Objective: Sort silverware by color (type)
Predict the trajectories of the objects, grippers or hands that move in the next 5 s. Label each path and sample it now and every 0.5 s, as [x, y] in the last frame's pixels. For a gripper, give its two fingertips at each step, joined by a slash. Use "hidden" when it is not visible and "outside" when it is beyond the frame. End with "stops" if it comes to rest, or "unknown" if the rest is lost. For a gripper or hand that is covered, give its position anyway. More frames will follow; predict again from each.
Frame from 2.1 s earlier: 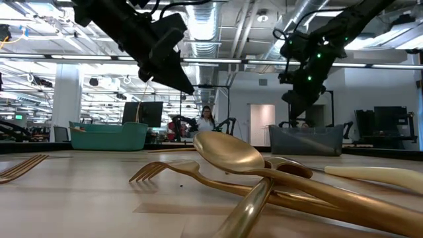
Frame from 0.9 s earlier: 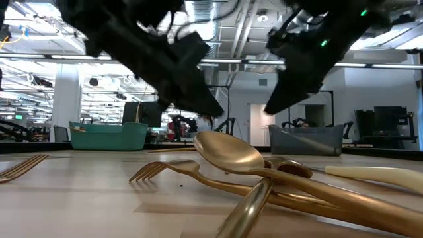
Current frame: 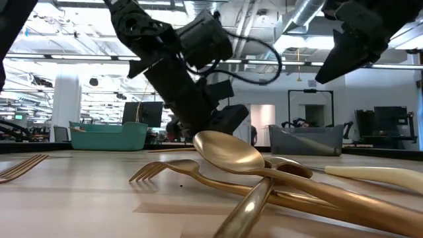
gold fork: [211, 161] [211, 161] [211, 161] [192, 136] [108, 31] [12, 12] [5, 61] stops
robot's left gripper: [224, 157]/[229, 159] [230, 141]/[238, 141] [233, 161]/[245, 162] [212, 150]/[212, 150] [120, 30]/[120, 30] [1, 19]/[0, 18] outside outside [51, 11]/outside [129, 42]/[127, 37] [159, 52]/[160, 49]
robot's right gripper: [316, 79]/[319, 80] [319, 77]/[323, 79] [318, 69]/[322, 73] [312, 60]/[317, 64] [299, 75]/[305, 78] [299, 70]/[305, 74] [293, 69]/[300, 73] [296, 69]/[304, 76] outside outside outside

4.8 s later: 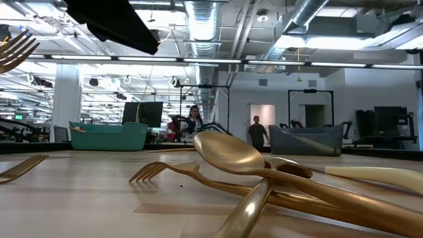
slim gold fork: [183, 150] [183, 150] [183, 150] [183, 150] [183, 150] [183, 150] [176, 135] [143, 107] [114, 111] hidden hidden
cream-handled knife: [370, 175] hidden hidden [266, 156] stops
gold fork: hidden [403, 178] [398, 176] [394, 174] stops
robot's left gripper: [156, 49]/[156, 45] [150, 58]/[151, 56] [143, 46]/[144, 44] [184, 88]/[188, 89] [197, 134]/[199, 135] [196, 153]/[199, 154] [184, 149]/[184, 149] [165, 98]/[165, 98] [124, 112]/[124, 112] [124, 125]/[124, 127] [124, 98]/[127, 99]
robot's right gripper: outside outside outside/[419, 137] [324, 93]/[328, 93] [300, 118]/[308, 114] [281, 109]/[288, 109] [280, 107]/[286, 107] [279, 105]/[285, 105] [273, 99]/[279, 100] [274, 96]/[280, 97] [280, 98]/[286, 98]

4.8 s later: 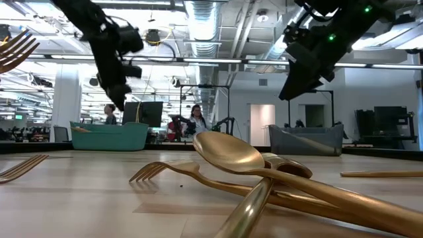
cream-handled knife: [266, 156] [266, 156] [266, 156] [266, 156] [273, 156] [306, 158] [339, 160] [353, 161] stops
cream-handled knife: hidden hidden hidden hidden hidden hidden [301, 157] [305, 157] [309, 157] stops
robot's left gripper: [121, 107]/[123, 111] [126, 96]/[128, 96] [146, 80]/[147, 77] [143, 89]/[145, 85] [141, 93]/[144, 89] [141, 93]/[143, 89] [141, 93]/[143, 90] [141, 93]/[144, 89] [142, 93]/[145, 90] [161, 102]/[163, 98] [175, 92]/[177, 89]
robot's right gripper: [280, 98]/[286, 99] [280, 97]/[286, 98] [263, 130]/[273, 132] [256, 157]/[267, 158] [274, 162]/[282, 159] [291, 142]/[295, 141] [282, 156]/[289, 151] [291, 160]/[291, 160] [288, 117]/[288, 117] [301, 135]/[302, 134] [311, 164]/[312, 162]

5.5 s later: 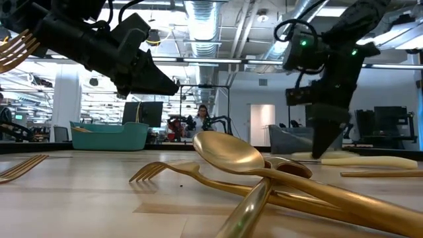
cream-handled knife: [317, 155] [310, 115] [313, 98] [312, 126] [309, 142] stops
robot's left gripper: [175, 92]/[177, 89] [176, 87]/[179, 85] [175, 70]/[178, 68] [176, 70]/[178, 69] [177, 71]/[179, 70] [177, 72]/[179, 70] [176, 68]/[178, 65] [177, 67]/[178, 64] [173, 68]/[175, 66] [173, 67]/[174, 65] [172, 64]/[174, 62]
robot's right gripper: [315, 158]/[316, 156] [309, 116]/[309, 114] [309, 94]/[310, 91] [312, 113]/[314, 109] [297, 112]/[300, 109] [295, 97]/[295, 100] [323, 103]/[324, 108] [325, 102]/[325, 107] [320, 93]/[320, 100] [319, 98]/[320, 103] [315, 102]/[317, 106]

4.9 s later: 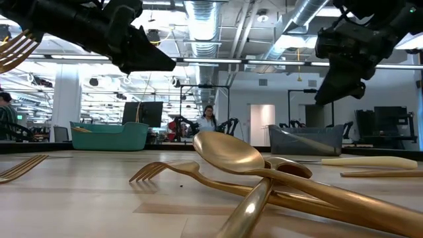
cream-handled knife: [354, 161] [354, 161] [354, 161] [353, 161] [350, 160] [347, 153] [317, 116] [302, 118] [309, 142] stops
robot's left gripper: [173, 67]/[174, 65] [145, 17]/[145, 12] [137, 39]/[136, 36] [143, 62]/[143, 59] [145, 65]/[144, 63] [149, 65]/[149, 62] [149, 71]/[149, 69] [145, 81]/[145, 79] [147, 83]/[148, 82] [137, 95]/[137, 93] [132, 87]/[132, 85]
robot's right gripper: [316, 100]/[317, 105] [316, 52]/[314, 58] [332, 52]/[327, 60] [336, 137]/[337, 138] [349, 172]/[349, 169] [349, 158]/[348, 156] [308, 108]/[309, 105] [309, 118]/[314, 112] [314, 88]/[325, 76] [306, 115]/[314, 118] outside/[413, 154]

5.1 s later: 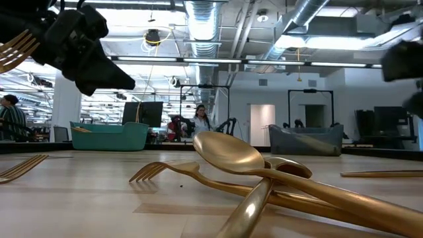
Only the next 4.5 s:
gold fork: [394, 174] [390, 169] [287, 86] [247, 52] [250, 65] [253, 79] [253, 85] [238, 76] [150, 58] [3, 31]
robot's left gripper: [133, 85]/[133, 83] [140, 74]/[140, 71] [157, 58]/[157, 53] [219, 20]/[219, 7] [218, 47]/[218, 43] [221, 54]/[219, 65] [243, 78]/[239, 90] [228, 85]/[228, 85] [170, 62]/[170, 62] outside
robot's right gripper: outside outside [296, 97]/[296, 97] [243, 55]/[244, 56] [249, 66]/[249, 67] [252, 92]/[253, 94] [251, 90]/[252, 92] [240, 70]/[243, 79] [261, 0]/[264, 17] [267, 25]/[273, 39]

